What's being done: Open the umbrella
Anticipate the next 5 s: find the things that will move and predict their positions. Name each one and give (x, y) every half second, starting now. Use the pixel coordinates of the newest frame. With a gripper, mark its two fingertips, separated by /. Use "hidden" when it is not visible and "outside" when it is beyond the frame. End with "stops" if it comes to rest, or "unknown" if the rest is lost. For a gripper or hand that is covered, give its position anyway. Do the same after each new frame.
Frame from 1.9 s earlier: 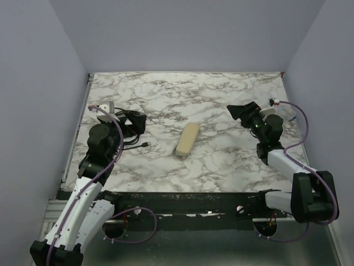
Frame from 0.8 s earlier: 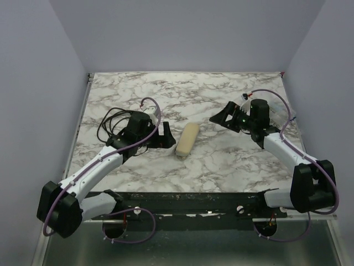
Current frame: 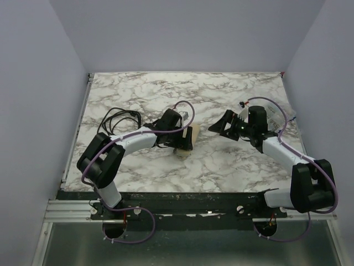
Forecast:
beige zippered umbrella case: (187, 139) (189, 136) (191, 135) (190, 138) (188, 137) (187, 129) (187, 115) (188, 113) (189, 114) (187, 112) (187, 109)
robot's left gripper: (178, 145)/(192, 148) (184, 146)/(190, 147) (186, 141)/(192, 142) (185, 145)/(191, 147) (178, 143)/(193, 148) (168, 119)/(182, 124) (178, 110)/(185, 119) (178, 110)/(183, 120) (173, 111)/(182, 118) (177, 113)/(183, 121) (181, 118)/(183, 121)
robot's right gripper: (209, 129)/(220, 134) (205, 131)/(215, 137) (195, 132)/(203, 137) (189, 134)/(194, 138) (189, 136)/(190, 136) (189, 126)/(190, 127) (189, 111)/(190, 111) (190, 111)/(190, 111) (191, 113)/(190, 112) (190, 110)/(190, 109) (189, 107)/(188, 106)

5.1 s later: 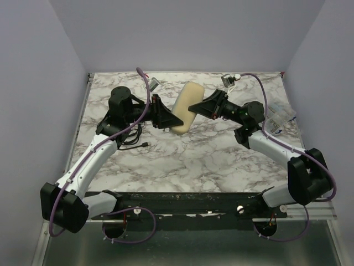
beige zippered umbrella case: (187, 108) (186, 112) (174, 109) (179, 108) (181, 108) (181, 111) (180, 111) (180, 111) (180, 113) (182, 114) (184, 121)
robot's left gripper: (181, 119)/(183, 121) (180, 122)/(183, 124) (170, 119)/(175, 119) (175, 117)/(178, 117) (177, 118)/(179, 117) (176, 120)/(179, 120) (176, 121)/(179, 120) (175, 120)/(179, 120) (175, 121)/(179, 121) (177, 123)/(180, 122) (181, 130)/(185, 130)
robot's right gripper: (189, 107)/(188, 106) (193, 111)/(198, 106) (190, 138)/(202, 127) (186, 141)/(199, 128) (184, 138)/(195, 127) (183, 134)/(191, 126) (181, 131)/(186, 125) (181, 129)/(182, 129) (184, 129)/(185, 128) (188, 127)/(188, 127) (193, 134)/(193, 134)

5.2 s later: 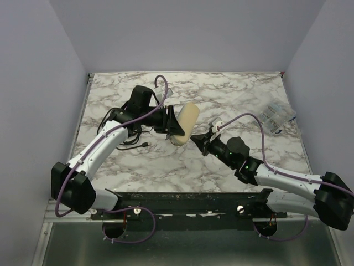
beige zippered umbrella case: (184, 124) (179, 127) (177, 130) (175, 136) (172, 144) (171, 153) (171, 162) (174, 169) (177, 175) (182, 174) (187, 165)
robot's left gripper: (179, 132)/(183, 132) (174, 135)/(178, 135) (172, 139)/(177, 139) (170, 143)/(175, 143) (165, 152)/(170, 153) (162, 161)/(165, 163) (163, 172)/(167, 174) (166, 179)/(169, 182) (170, 189)/(173, 192) (175, 186)/(179, 188) (182, 174)/(186, 175)
robot's right gripper: (192, 135)/(193, 135) (190, 137)/(191, 136) (189, 137)/(190, 137) (190, 132)/(191, 131) (191, 128)/(191, 128) (190, 134)/(190, 133) (191, 140)/(191, 139) (189, 142)/(189, 142) (188, 150)/(188, 150) (188, 148)/(191, 141) (197, 125)/(214, 118)

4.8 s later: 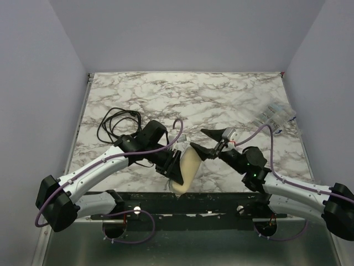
beige zippered umbrella case: (185, 171) (189, 156) (183, 139) (180, 132) (181, 128) (183, 132) (187, 133) (195, 134) (195, 143) (196, 148) (197, 151)
robot's left gripper: (179, 181)/(183, 182) (184, 167)/(189, 168) (181, 150)/(186, 150) (175, 140)/(179, 140) (179, 140)/(181, 141) (181, 144)/(182, 145) (177, 137)/(185, 141) (177, 141)/(190, 145) (184, 151)/(197, 155) (190, 154)/(202, 157) (194, 157)/(198, 158)
robot's right gripper: (191, 142)/(201, 129) (195, 127)/(211, 123) (188, 127)/(201, 124) (183, 123)/(193, 123) (183, 126)/(186, 124) (183, 124)/(182, 122) (183, 126)/(184, 126) (196, 130)/(201, 132) (195, 138)/(201, 140) (194, 142)/(200, 144) (193, 144)/(202, 147)

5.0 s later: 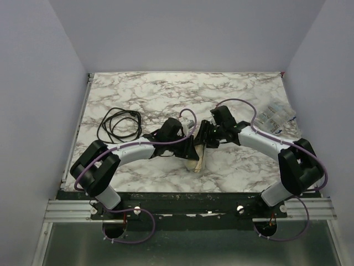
beige zippered umbrella case: (197, 151) (198, 155) (198, 155) (199, 154) (199, 153) (197, 150) (194, 147) (190, 146) (186, 144) stops
folded beige umbrella with black handle: (199, 154) (201, 157) (204, 160) (206, 162) (207, 163) (209, 162) (211, 161) (214, 163) stops
robot's left gripper: (194, 157)/(198, 158) (193, 159)/(198, 160) (193, 160)/(200, 161) (196, 159)/(198, 159) (196, 158)/(197, 158) (198, 157)/(199, 157) (195, 155)/(196, 155) (184, 148)/(185, 148) (180, 146)/(181, 146) (177, 149)/(178, 149) (178, 150)/(178, 151)
robot's right gripper: (193, 144)/(202, 147) (197, 136)/(214, 140) (200, 143)/(215, 146) (201, 145)/(215, 148) (208, 151)/(223, 155) (202, 158)/(213, 164) (207, 158)/(214, 161) (210, 159)/(222, 163) (203, 143)/(218, 145) (196, 136)/(209, 135) (195, 140)/(199, 138)

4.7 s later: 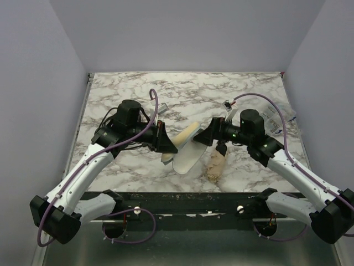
beige zippered umbrella case: (185, 147) (188, 144) (191, 140) (190, 139) (199, 121) (210, 104) (214, 109) (214, 110) stops
robot's left gripper: (177, 149)/(178, 150) (177, 150)/(178, 151) (164, 138)/(176, 143) (157, 137)/(171, 143) (142, 142)/(159, 147) (136, 142)/(155, 145) (137, 143)/(156, 147) (138, 143)/(156, 147) (149, 146)/(166, 152) (193, 168)/(199, 171) (220, 176)/(223, 177)
robot's right gripper: (194, 138)/(205, 135) (196, 139)/(197, 139) (204, 134)/(204, 134) (203, 135)/(203, 135) (214, 124)/(214, 124) (222, 112)/(223, 112) (223, 110)/(228, 120) (227, 112)/(235, 124) (221, 128)/(233, 137) (211, 137)/(221, 140) (210, 138)/(217, 141)

